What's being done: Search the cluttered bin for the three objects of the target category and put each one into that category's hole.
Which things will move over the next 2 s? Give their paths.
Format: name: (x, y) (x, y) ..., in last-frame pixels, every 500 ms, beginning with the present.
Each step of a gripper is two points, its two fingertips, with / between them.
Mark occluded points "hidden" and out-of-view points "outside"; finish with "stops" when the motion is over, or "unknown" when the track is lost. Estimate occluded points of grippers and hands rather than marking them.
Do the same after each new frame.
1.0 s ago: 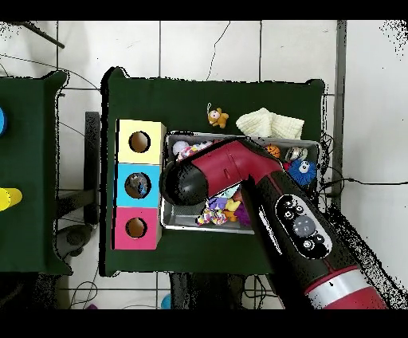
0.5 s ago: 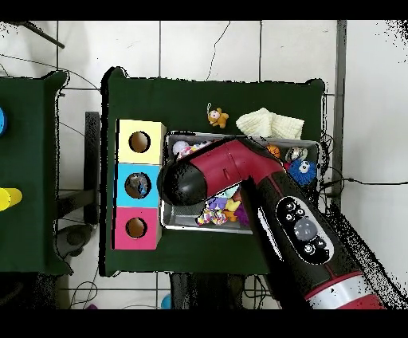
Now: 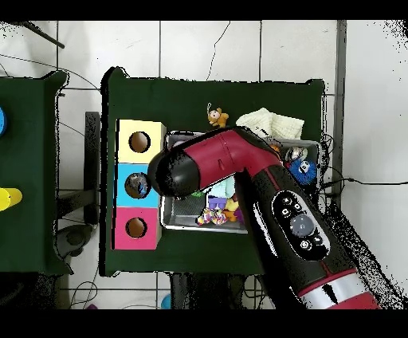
gripper: (181, 169)/(192, 160) (181, 144)/(194, 135) (165, 108)/(181, 100) (160, 93)/(175, 86) (166, 83)/(181, 77)

